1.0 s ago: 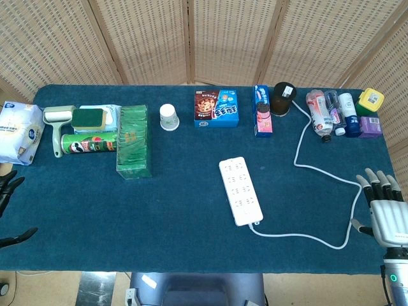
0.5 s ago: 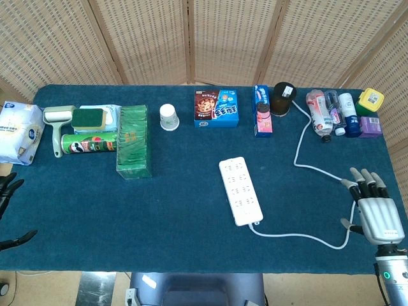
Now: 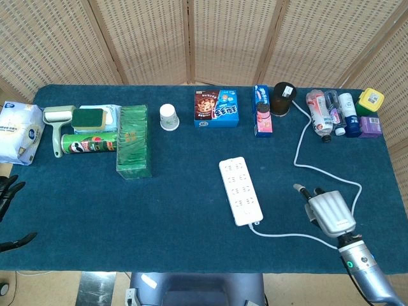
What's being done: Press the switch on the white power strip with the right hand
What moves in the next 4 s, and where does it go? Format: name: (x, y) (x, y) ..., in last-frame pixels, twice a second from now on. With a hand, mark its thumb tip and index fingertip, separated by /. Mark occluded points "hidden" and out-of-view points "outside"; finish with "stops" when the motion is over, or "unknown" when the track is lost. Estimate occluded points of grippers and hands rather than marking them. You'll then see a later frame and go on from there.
left robot hand: (36, 233)/(25, 183) (35, 231)/(25, 180) (34, 231)/(23, 181) (32, 231)/(20, 181) (31, 230)/(18, 180) (29, 229)/(17, 179) (29, 229)/(16, 179) (30, 229)/(17, 179) (33, 231)/(21, 180)
right robot hand: (307, 207)/(295, 186) (280, 218)/(267, 202) (259, 225)/(247, 212) (256, 225)/(247, 212) (256, 222)/(247, 210) (254, 222)/(246, 209) (255, 221)/(247, 207) (263, 211)/(249, 191) (298, 214)/(286, 176)

